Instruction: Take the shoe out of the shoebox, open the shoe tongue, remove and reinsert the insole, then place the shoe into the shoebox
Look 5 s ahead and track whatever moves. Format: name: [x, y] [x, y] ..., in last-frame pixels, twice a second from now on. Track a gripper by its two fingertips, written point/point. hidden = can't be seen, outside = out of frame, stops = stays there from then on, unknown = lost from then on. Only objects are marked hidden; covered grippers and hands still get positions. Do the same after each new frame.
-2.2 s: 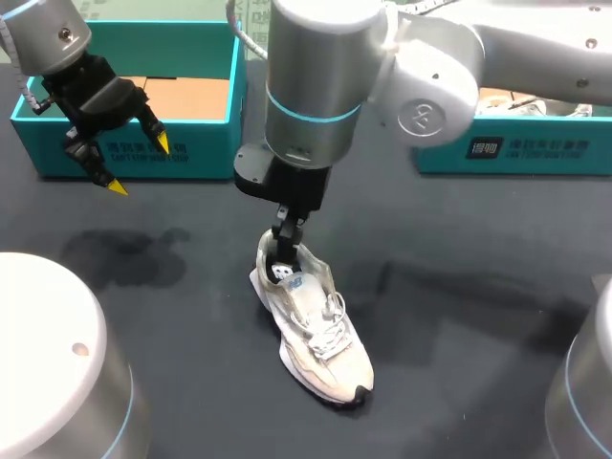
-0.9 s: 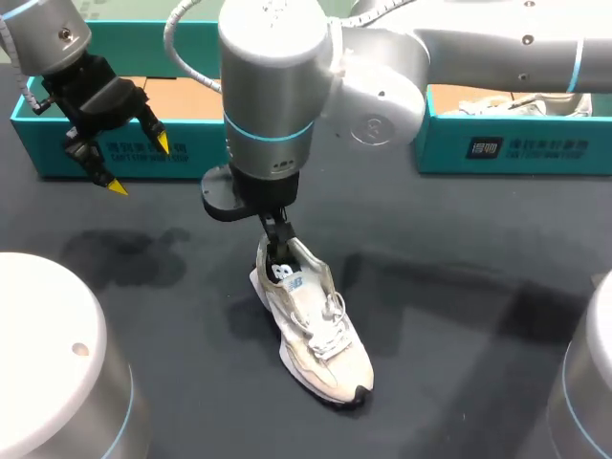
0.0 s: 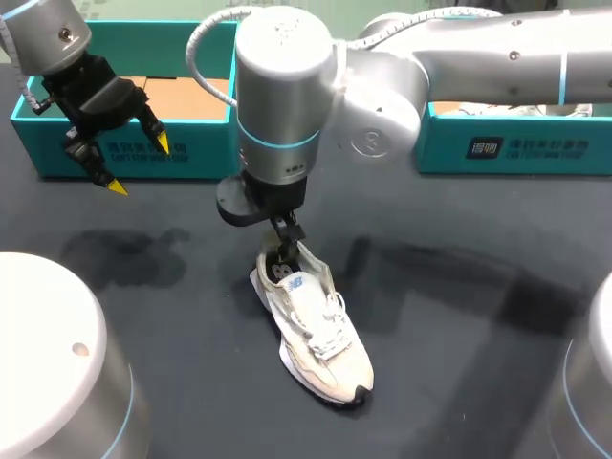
white sneaker: [312, 320] [312, 320] [312, 320] [316, 314] [319, 298] [345, 251] [347, 243] [375, 178] [403, 113] [426, 100] [468, 62]
robot's right gripper: [285, 258]/[264, 218] [283, 260]/[263, 222] [279, 258]/[266, 234] [274, 255]/[270, 247] [288, 230]/[285, 221] [319, 183]/[316, 173] [325, 171]/[323, 162] [352, 110]/[351, 100] [391, 55]/[389, 46] [401, 53]/[400, 44] outside

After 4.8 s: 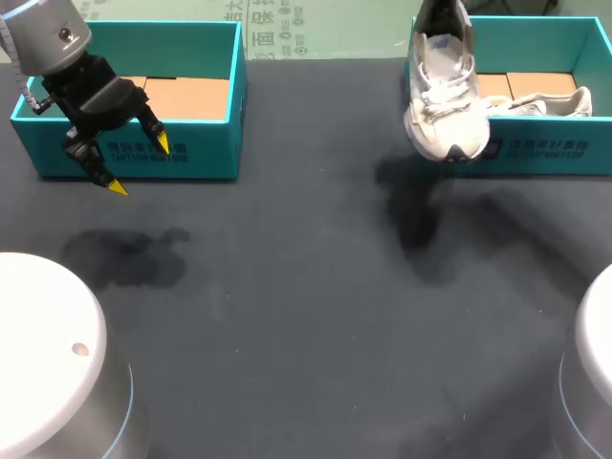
white sneaker: [446, 80] [501, 33] [517, 19] [542, 7] [545, 6] [539, 5] [530, 4] [519, 3] [515, 6] [516, 22] [517, 33]
robot's right gripper: [444, 22]/[444, 13] outside outside outside outside outside outside outside outside [595, 13]/[606, 11] [599, 21]/[610, 20]

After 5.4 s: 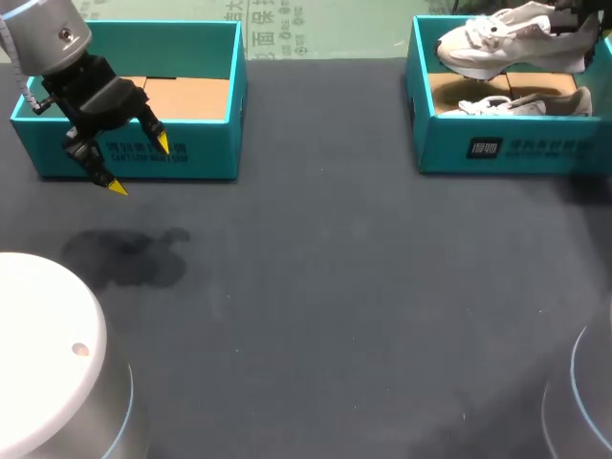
white sneaker: [517, 42] [513, 55] [507, 71] [504, 74] [502, 78] stops
robot's left gripper: [162, 153]/[126, 189] [162, 153]/[126, 189] [162, 153]/[126, 189] [162, 153]/[126, 189] [162, 153]/[126, 189] [162, 153]/[126, 189] [162, 153]/[126, 189] [162, 153]/[126, 189] [162, 153]/[126, 189] [139, 123]/[121, 163] [125, 120]/[133, 156]
robot's right gripper: [593, 36]/[604, 35] [584, 50]/[595, 48] [576, 69]/[586, 68] [567, 82]/[577, 81] [562, 84]/[576, 83] [560, 74]/[581, 73] [548, 48]/[594, 45] [538, 34]/[586, 31] [526, 52]/[577, 47] [523, 83]/[576, 79] [516, 105]/[570, 102]

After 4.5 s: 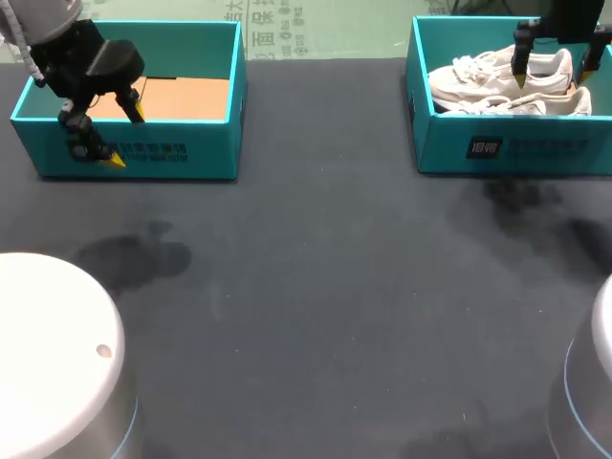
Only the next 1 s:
robot's left gripper: [139, 123]/[121, 163] [125, 120]/[133, 156] [97, 104]/[129, 127]
robot's right gripper: [523, 83]/[576, 79] [516, 105]/[570, 102] [502, 114]/[556, 112]

